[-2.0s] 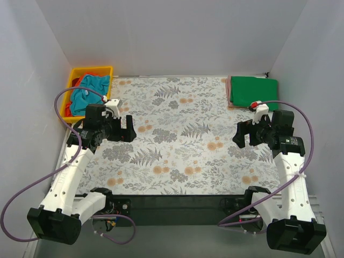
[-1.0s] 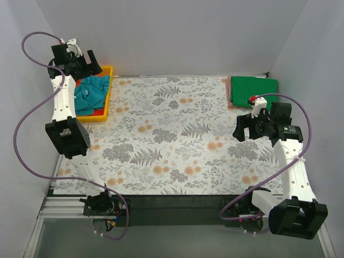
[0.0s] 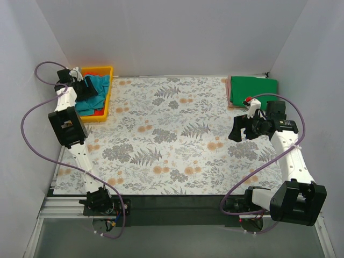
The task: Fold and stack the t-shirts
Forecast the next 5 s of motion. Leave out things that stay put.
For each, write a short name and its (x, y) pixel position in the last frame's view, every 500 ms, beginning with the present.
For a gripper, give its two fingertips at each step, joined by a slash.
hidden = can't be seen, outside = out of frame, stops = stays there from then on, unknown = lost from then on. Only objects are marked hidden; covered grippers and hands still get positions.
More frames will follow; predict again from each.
teal t-shirt: (90, 95) (89, 94) (91, 84) (122, 72) (183, 106) (175, 137) (175, 137) (175, 137) (175, 137) (176, 137) (181, 138)
robot's left gripper: (89, 97)/(98, 94) (86, 79)/(87, 78) (83, 57)/(85, 57) (135, 26)/(136, 27) (151, 69)/(153, 70) (139, 101)/(152, 106) (136, 116)/(149, 119) (136, 123)/(147, 126) (166, 93)/(176, 98) (184, 110)/(193, 116) (187, 113)/(188, 114)
robot's right gripper: (229, 137)/(243, 132) (229, 137)/(244, 132) (230, 137)/(244, 132) (231, 136)/(246, 131) (235, 135)/(251, 131) (231, 140)/(245, 135) (218, 153)/(228, 145) (216, 156)/(225, 149) (220, 152)/(220, 152) (220, 151)/(220, 151) (226, 149)/(226, 149)

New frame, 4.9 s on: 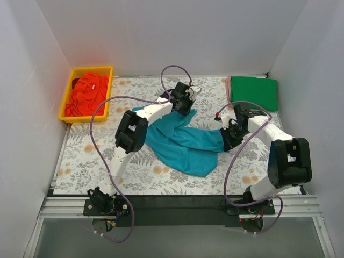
teal t-shirt: (178, 140) (188, 134) (189, 118) (194, 63) (183, 82) (168, 145) (164, 149) (165, 149) (174, 137) (177, 125) (177, 125)
robot's left gripper: (188, 113)/(189, 114) (152, 86)/(153, 86) (142, 63)/(143, 64) (132, 23)/(133, 23) (126, 96)/(127, 97) (120, 139)/(131, 156) (123, 137)/(132, 143) (127, 144)/(134, 147) (145, 124)/(151, 127) (134, 125)/(142, 129) (133, 139)/(141, 144)
robot's right gripper: (225, 150)/(225, 150) (237, 127)/(237, 127) (249, 84)/(249, 84) (263, 38)/(263, 38) (250, 92)/(250, 92) (241, 156)/(247, 136) (218, 142)/(221, 134) (210, 148)/(212, 145) (222, 140)/(224, 138) (222, 129)/(225, 126) (222, 130)/(225, 128)

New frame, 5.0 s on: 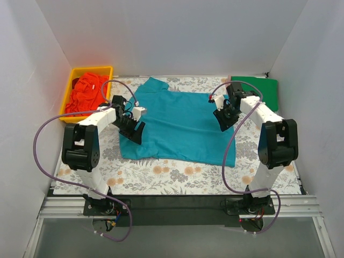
teal t-shirt: (177, 125) (177, 125) (177, 126) (176, 126) (176, 126) (176, 126) (175, 132) (175, 136) (174, 142) (173, 145) (173, 145)
robot's left gripper: (134, 139)/(141, 144) (137, 149)/(138, 149) (128, 172)/(128, 181) (139, 150)/(142, 154) (149, 161)/(151, 166) (131, 155)/(134, 158) (127, 170)/(129, 174) (127, 151)/(130, 155) (122, 168)/(124, 171) (131, 102)/(137, 105) (133, 97)/(140, 99)
robot's right gripper: (222, 131)/(225, 128) (223, 132)/(226, 130) (224, 133)/(227, 130) (224, 136)/(227, 134) (224, 138)/(227, 136) (223, 159)/(225, 157) (227, 164)/(228, 161) (220, 153)/(221, 151) (220, 164)/(223, 159) (222, 103)/(226, 101) (221, 104)/(226, 102)

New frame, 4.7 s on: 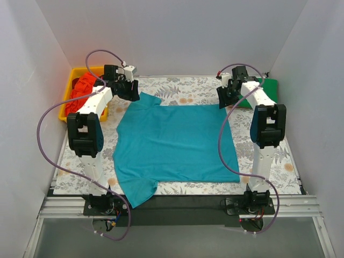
teal t-shirt: (173, 145) (173, 145) (173, 145) (173, 145) (173, 145) (175, 142) (175, 145) (175, 150) (175, 153) stops
robot's left gripper: (133, 97)/(139, 99) (134, 98)/(141, 100) (135, 97)/(142, 98) (136, 95)/(143, 97) (145, 95)/(147, 95) (143, 92)/(144, 93) (140, 96)/(141, 96) (136, 105)/(136, 106) (134, 126)/(135, 127) (132, 141)/(134, 143) (138, 129)/(144, 133)
robot's right gripper: (220, 108)/(225, 106) (219, 105)/(224, 103) (219, 105)/(220, 105) (220, 105)/(220, 105) (220, 106)/(220, 106) (225, 98)/(225, 98) (226, 102)/(226, 102) (228, 110)/(228, 110) (228, 121)/(228, 121) (228, 133)/(229, 132) (229, 128)/(232, 126)

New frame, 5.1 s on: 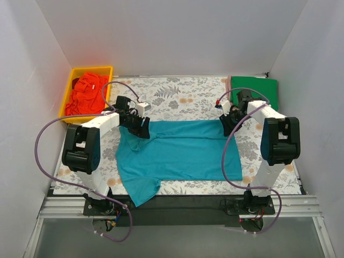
teal t-shirt: (175, 154) (175, 154) (176, 155) (176, 155) (176, 154) (175, 151) (176, 129) stops
robot's left gripper: (143, 134)/(150, 137) (150, 136)/(152, 138) (152, 146)/(154, 148) (145, 141)/(150, 145) (135, 129)/(141, 130) (129, 129)/(135, 130) (129, 108)/(137, 109) (129, 135)/(136, 139) (126, 150)/(132, 156) (128, 151)/(133, 158) (135, 157)/(138, 164)
robot's right gripper: (225, 135)/(227, 133) (227, 135)/(227, 135) (229, 136)/(229, 136) (231, 141)/(232, 140) (224, 129)/(226, 128) (224, 131)/(225, 130) (218, 110)/(225, 106) (230, 138)/(233, 133) (234, 152)/(236, 147) (236, 149)/(236, 149) (236, 149)/(236, 149)

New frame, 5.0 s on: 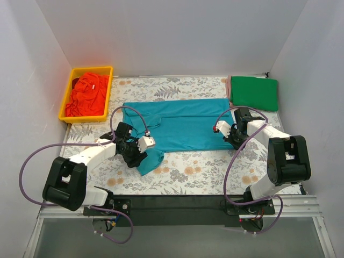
teal t-shirt: (176, 129) (175, 134) (174, 136) (175, 131) stops
robot's left gripper: (135, 158)/(138, 165) (131, 167)/(131, 168) (129, 155)/(130, 156) (130, 135)/(131, 136) (131, 131)/(132, 132) (130, 129)/(130, 130) (121, 126)/(125, 130) (115, 136)/(123, 139) (116, 138)/(125, 140) (118, 140)/(126, 141) (120, 140)/(126, 141)
robot's right gripper: (236, 149)/(236, 149) (235, 150)/(235, 150) (237, 146)/(237, 146) (233, 132)/(233, 132) (231, 130)/(231, 130) (229, 128)/(229, 128) (229, 126)/(232, 122) (227, 137)/(230, 134) (229, 137)/(235, 134) stops

